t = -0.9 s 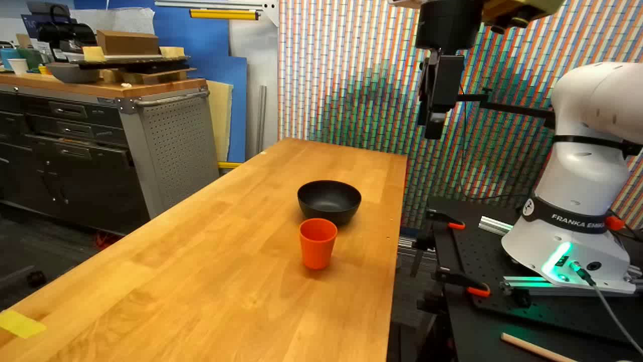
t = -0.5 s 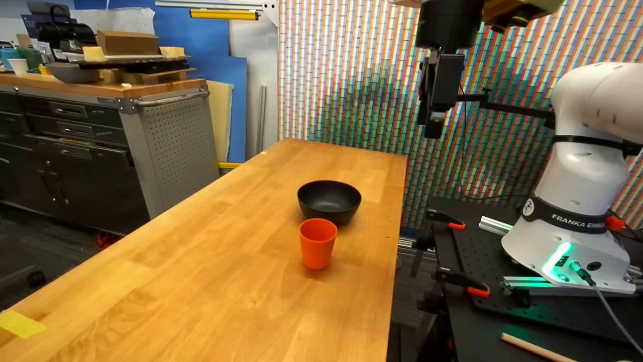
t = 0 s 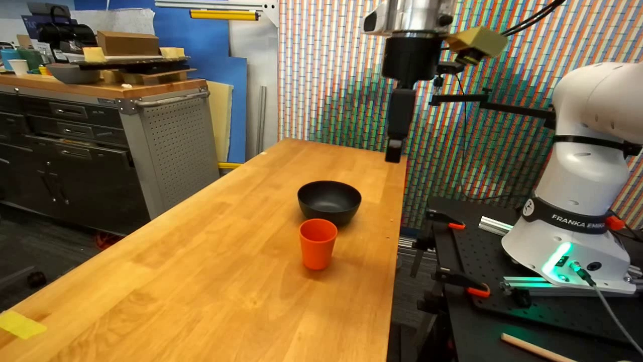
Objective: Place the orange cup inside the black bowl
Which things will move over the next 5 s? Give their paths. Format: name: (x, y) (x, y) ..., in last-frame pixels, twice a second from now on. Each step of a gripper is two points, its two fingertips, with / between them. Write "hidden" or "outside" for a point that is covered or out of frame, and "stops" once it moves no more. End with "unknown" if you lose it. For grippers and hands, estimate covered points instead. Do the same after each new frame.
orange cup: (318, 243) (318, 243) (318, 244) (318, 244) (318, 236) (318, 206) (322, 178) (341, 169) (336, 185) (329, 192) (323, 198)
gripper: (393, 145)/(391, 161) (345, 187)/(328, 206) (331, 204)/(310, 225) (332, 223)/(315, 239) (323, 236)/(319, 239) (311, 219)/(309, 220) (335, 174)/(334, 174) (356, 165)/(354, 166) (347, 184)/(345, 185) (338, 193)/(329, 195) (338, 182)/(312, 186)

